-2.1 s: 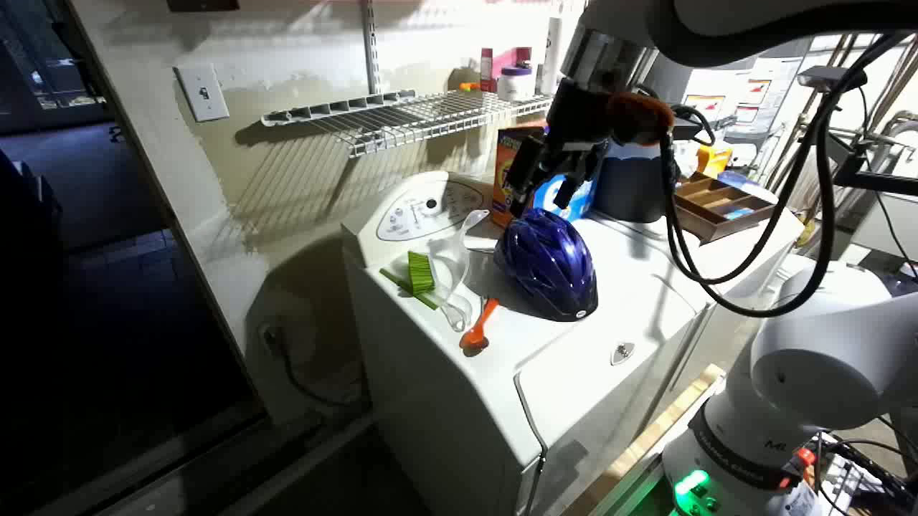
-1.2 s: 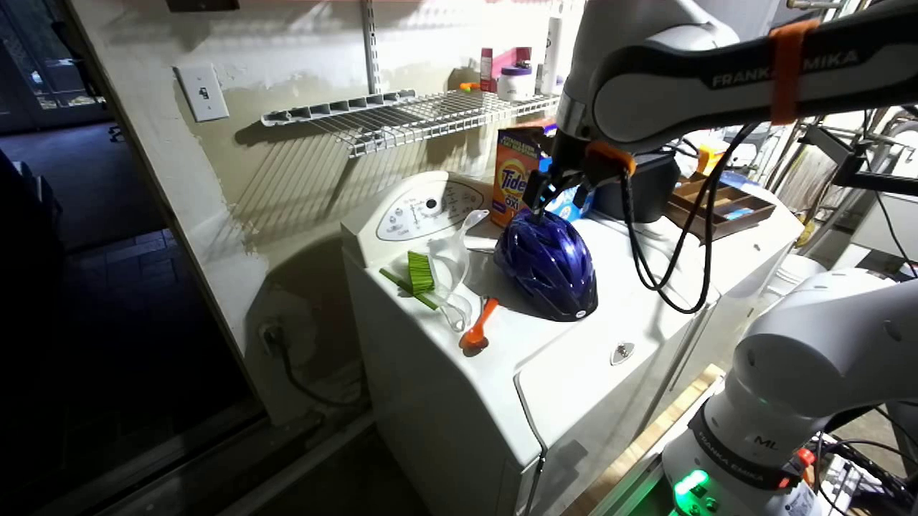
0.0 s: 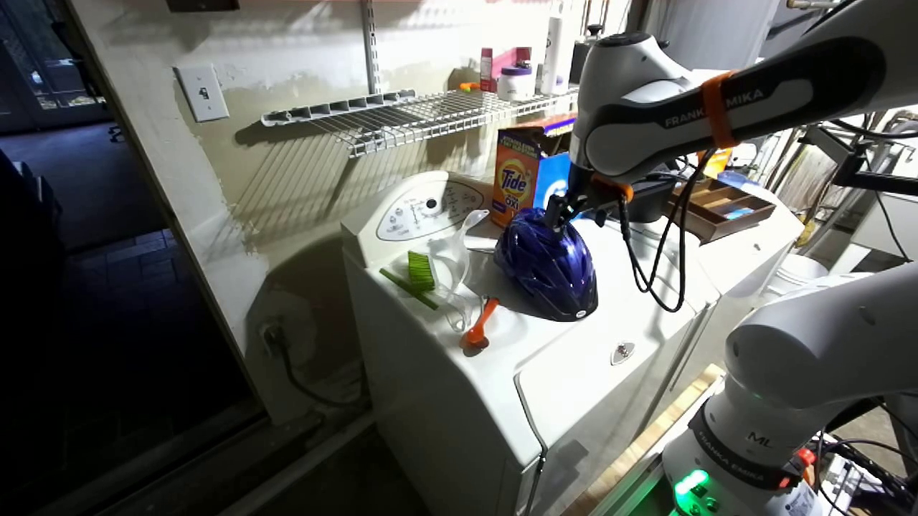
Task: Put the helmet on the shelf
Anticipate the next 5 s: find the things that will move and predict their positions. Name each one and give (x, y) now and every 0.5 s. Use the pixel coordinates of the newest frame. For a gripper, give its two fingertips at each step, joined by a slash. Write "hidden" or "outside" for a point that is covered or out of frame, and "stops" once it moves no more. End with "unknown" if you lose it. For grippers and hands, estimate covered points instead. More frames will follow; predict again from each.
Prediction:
gripper: (598, 224)/(560, 237) (599, 230)/(562, 241) (586, 226)/(551, 236) (580, 226)/(549, 239) (578, 226)/(549, 243) (578, 224)/(550, 241) (576, 225)/(548, 243) (575, 227)/(548, 244) (568, 228)/(552, 238) stops

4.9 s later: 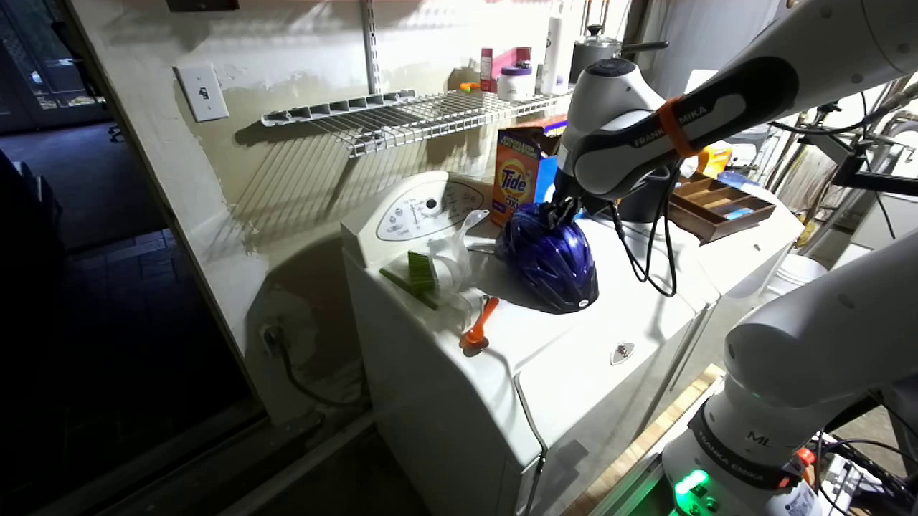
blue bicycle helmet: (548, 255) (546, 258) (546, 258) (546, 258) (546, 258) (546, 258) (546, 258) (548, 259) (551, 259) (544, 248) (537, 236)
gripper: (567, 223)/(552, 231) (564, 217)/(549, 226) (583, 209)/(555, 221) (606, 215)/(575, 221) (612, 222)/(578, 220) (612, 234)/(577, 228) (607, 240)/(571, 234) (604, 243)/(570, 237) (593, 245)/(576, 241) (592, 243)/(577, 240) (584, 228)/(569, 225)

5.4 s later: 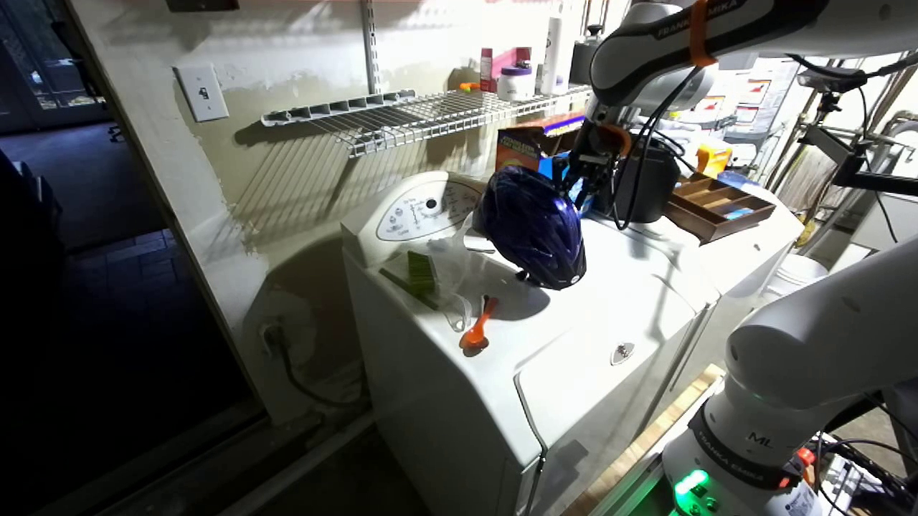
blue bicycle helmet: (532, 226) (534, 217) (535, 202) (531, 238) (536, 254) (546, 261) stops
gripper: (577, 208)/(561, 206) (579, 191)/(564, 190) (568, 166)/(552, 165) (563, 98)/(548, 96) (557, 107)/(543, 106) (579, 127)/(552, 130) (619, 153)/(587, 163) (627, 192)/(596, 208) (634, 212)/(601, 225) (628, 222)/(594, 229) (614, 230)/(579, 229)

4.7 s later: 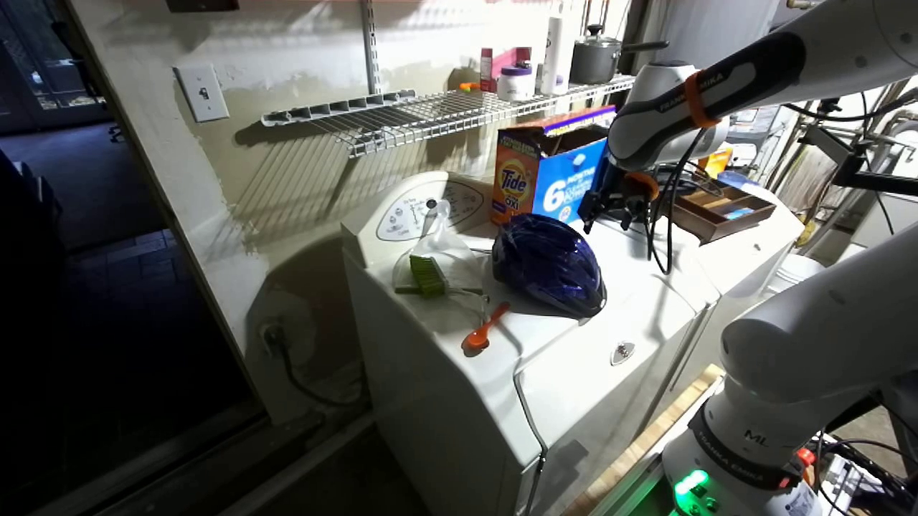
gripper: (623, 228)/(588, 232) (611, 231)/(576, 228) (603, 235)/(569, 232) (606, 230)/(572, 227) (606, 229)/(573, 228) (603, 232)/(572, 233) (603, 240)/(572, 243) (602, 240)/(573, 243) (589, 239)/(574, 240) (586, 238)/(574, 239) (587, 229)/(575, 229)

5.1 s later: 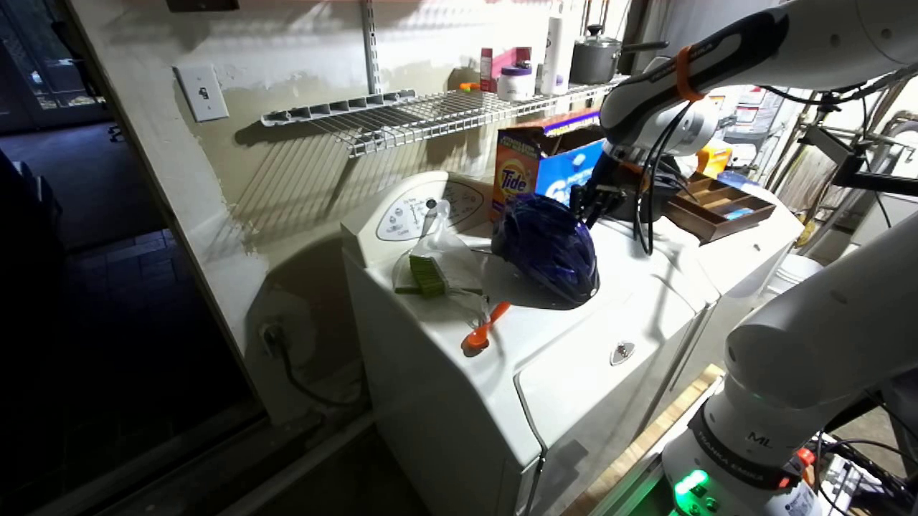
blue bicycle helmet: (546, 248) (537, 218) (524, 172) (507, 126) (489, 82) (476, 80) (464, 78) (452, 76) (451, 80) stops
gripper: (587, 228)/(575, 227) (583, 210)/(571, 206) (572, 174)/(561, 166) (563, 120)/(553, 110) (539, 88)/(529, 78) (508, 73)/(497, 65) (498, 68)/(486, 64) (491, 63)/(479, 61) (487, 63)/(476, 61) stops

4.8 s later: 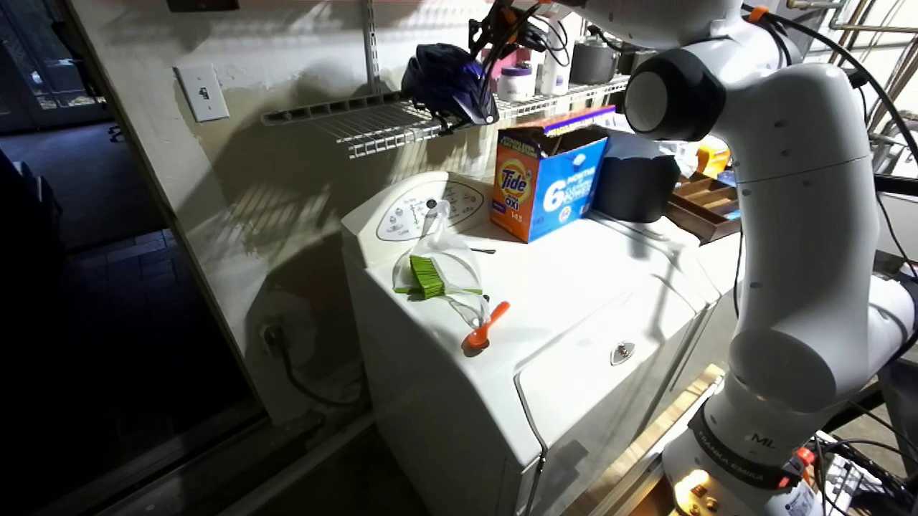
gripper: (483, 66)/(472, 62) (490, 67)/(465, 60) (493, 67)/(464, 59) (487, 65)/(468, 59) (489, 56)/(467, 49) (490, 51)/(467, 44) (510, 33)/(476, 27) (520, 15)/(485, 12) (546, 28)/(509, 28) (567, 61)/(529, 63) (580, 74)/(541, 75)

